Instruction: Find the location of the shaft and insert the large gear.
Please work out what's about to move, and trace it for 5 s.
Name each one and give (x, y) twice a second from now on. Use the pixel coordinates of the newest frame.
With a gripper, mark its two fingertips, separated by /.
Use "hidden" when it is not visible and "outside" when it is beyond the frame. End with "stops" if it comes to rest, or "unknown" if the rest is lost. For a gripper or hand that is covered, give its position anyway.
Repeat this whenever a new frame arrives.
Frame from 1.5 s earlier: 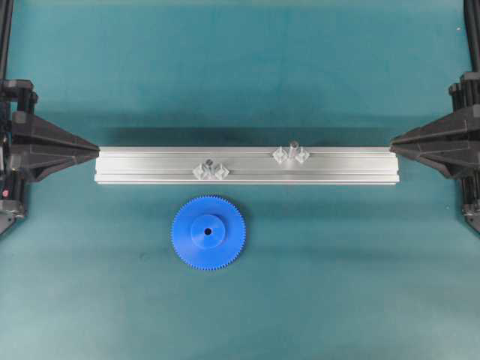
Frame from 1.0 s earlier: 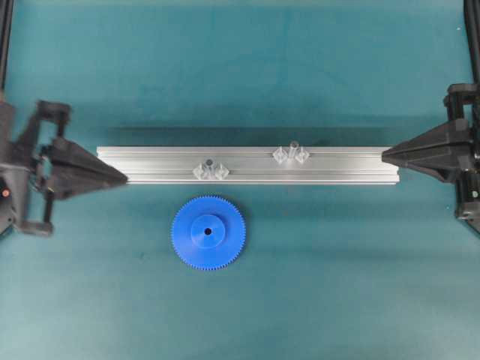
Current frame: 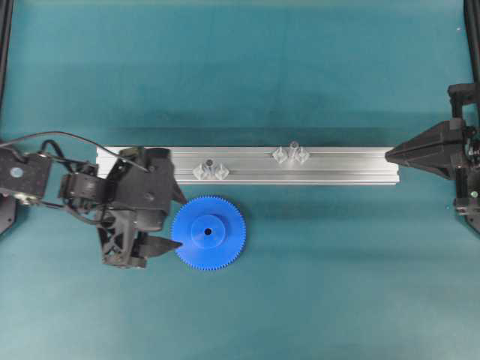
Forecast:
large blue gear: (209, 232) (209, 232) (209, 232) (209, 232) (209, 232) (209, 232) (209, 232) (209, 232) (212, 231) (226, 214) (249, 179)
left gripper: (187, 202)/(182, 245) (200, 206)/(195, 247) (213, 209)/(207, 250) (214, 210)/(208, 251) (215, 211)/(209, 251) (214, 212)/(209, 251) (213, 215)/(209, 250) (212, 216)/(208, 249) (216, 214)/(212, 248) (230, 196)/(227, 230) (251, 160)/(249, 194)
right gripper: (385, 154)/(385, 158) (391, 154)/(391, 158) (397, 154)/(397, 158) (399, 154)/(399, 157) (399, 154)/(399, 157) (399, 154)/(399, 157) (400, 154)/(400, 157) (400, 154)/(400, 157) (402, 153)/(402, 157) (407, 151)/(407, 155) (410, 151)/(410, 155)

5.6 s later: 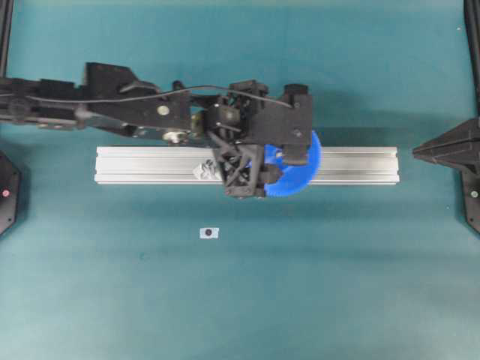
large blue gear: (281, 158) (293, 151) (298, 145) (299, 138) (300, 143) (299, 145) (291, 146) (292, 154) (300, 153) (303, 146) (299, 144)
left gripper: (285, 139)/(283, 173) (298, 134)/(295, 168) (302, 127)/(301, 161) (304, 120)/(302, 153) (304, 126)/(302, 160) (303, 127)/(302, 161) (295, 129)/(294, 162) (295, 136)/(295, 169) (302, 134)/(304, 166) (303, 126)/(308, 159) (299, 125)/(304, 158)

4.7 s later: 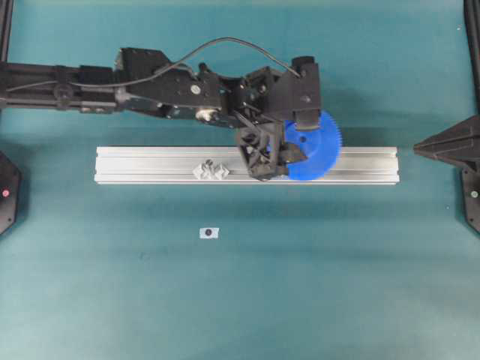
large blue gear: (303, 143) (296, 145) (295, 146) (292, 151) stops
left gripper: (302, 124)/(307, 157) (296, 125)/(301, 158) (296, 124)/(299, 160) (292, 121)/(291, 164) (291, 119)/(290, 165) (290, 118)/(288, 166) (278, 106)/(277, 159) (247, 111)/(246, 166) (210, 125)/(209, 172) (187, 125)/(187, 171) (169, 125)/(169, 171)

